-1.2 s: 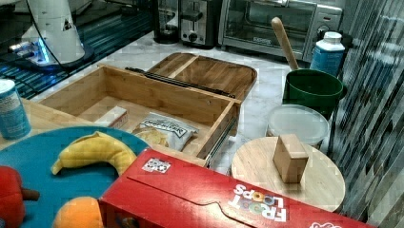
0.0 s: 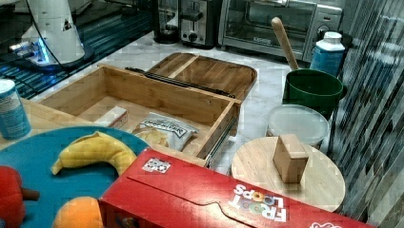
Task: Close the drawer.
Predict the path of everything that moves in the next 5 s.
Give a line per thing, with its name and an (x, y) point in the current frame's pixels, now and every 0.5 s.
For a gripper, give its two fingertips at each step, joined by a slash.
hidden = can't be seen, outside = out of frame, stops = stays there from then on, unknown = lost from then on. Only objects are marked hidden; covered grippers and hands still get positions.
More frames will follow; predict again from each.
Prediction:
wooden drawer with black handle: (144, 118) (144, 118) (144, 118) (144, 118) (144, 118) (144, 118) (141, 120) (137, 125) (125, 136) (105, 155) (79, 178)
black robot gripper: outside outside outside (217, 37)/(219, 37) (206, 59)/(209, 59) (199, 74)/(202, 75) (191, 82)/(194, 83) (181, 90)/(185, 91) (169, 100)/(173, 101) (151, 114)/(155, 115) (128, 131)/(133, 132)

